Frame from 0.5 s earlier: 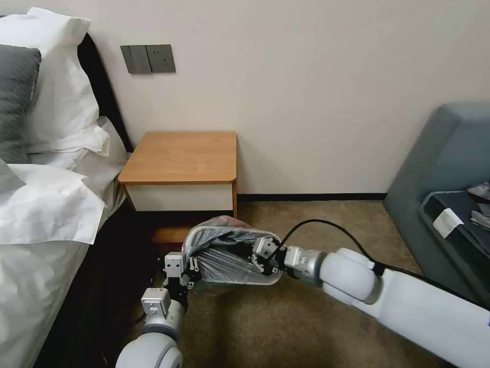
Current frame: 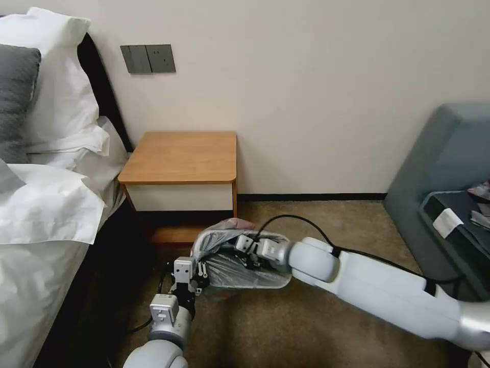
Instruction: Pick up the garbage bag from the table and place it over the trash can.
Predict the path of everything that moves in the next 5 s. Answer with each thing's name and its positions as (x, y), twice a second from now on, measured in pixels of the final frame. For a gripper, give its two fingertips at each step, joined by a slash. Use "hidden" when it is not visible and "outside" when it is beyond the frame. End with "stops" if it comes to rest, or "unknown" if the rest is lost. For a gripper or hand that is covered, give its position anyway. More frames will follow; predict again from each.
gray plastic garbage bag: (240, 257) (240, 255) (240, 254) (236, 254) (238, 256) (241, 279) stops
small trash can: (239, 263) (239, 261) (239, 259) (235, 259) (237, 260) (240, 281) (242, 287) stops
robot's left gripper: (203, 246)/(205, 246) (212, 249)/(213, 249) (205, 246)/(206, 246) (195, 247)/(196, 247) (196, 251)/(196, 251) (200, 273)/(201, 273) (202, 279)/(210, 277) (195, 280)/(218, 274) (186, 270)/(217, 266) (153, 243)/(188, 242) (151, 245)/(186, 244)
robot's right gripper: (230, 249)/(230, 250) (224, 253)/(224, 253) (224, 255)/(224, 255) (235, 244)/(235, 244) (261, 202)/(259, 204) (292, 179)/(272, 182) (288, 188)/(258, 194) (287, 191)/(256, 197) (288, 200)/(256, 204) (316, 230)/(282, 234) (317, 232)/(283, 236)

